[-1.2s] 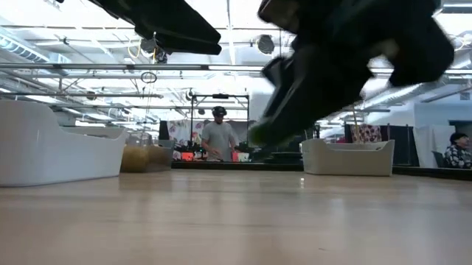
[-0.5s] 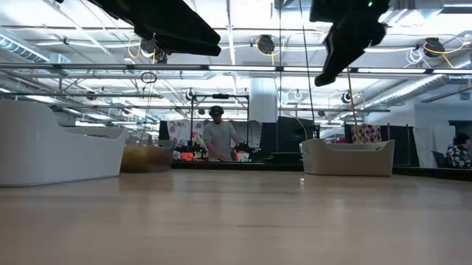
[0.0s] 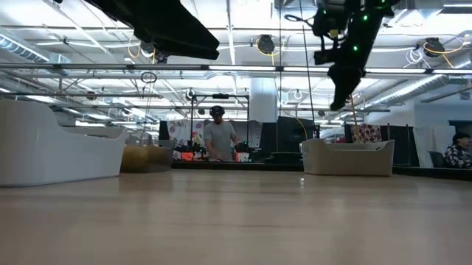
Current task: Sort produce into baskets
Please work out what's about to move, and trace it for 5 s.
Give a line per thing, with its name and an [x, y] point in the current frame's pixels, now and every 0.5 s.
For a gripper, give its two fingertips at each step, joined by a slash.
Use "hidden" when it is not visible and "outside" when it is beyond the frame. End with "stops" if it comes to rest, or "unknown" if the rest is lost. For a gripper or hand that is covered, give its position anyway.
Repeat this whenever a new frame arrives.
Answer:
small green vegetable: [336, 105] [344, 116] [348, 135] hidden hidden hidden hidden hidden hidden hidden hidden
robot's left gripper: [218, 55]/[218, 45] [219, 57]/[219, 48] [220, 57]/[221, 48] [223, 37]/[224, 25] outside outside [128, 35]/[124, 22] [134, 66]/[130, 53] [134, 73]/[133, 62] [124, 75]/[122, 62] [120, 90]/[119, 78]
robot's right gripper: [334, 109]/[335, 107] [341, 119]/[345, 118] [348, 125]/[352, 123] [347, 109]/[351, 111] [342, 73]/[344, 77] [344, 36]/[345, 41] [335, 53]/[334, 57] [334, 39]/[332, 42] [336, 65]/[335, 68] [342, 87]/[341, 89] [351, 94]/[351, 95]

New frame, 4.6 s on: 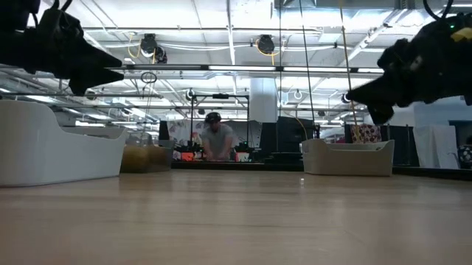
robot's right gripper: [347, 93]/[345, 94] [354, 94]/[354, 95] [362, 71]/[361, 73] [362, 81]/[361, 82] stops

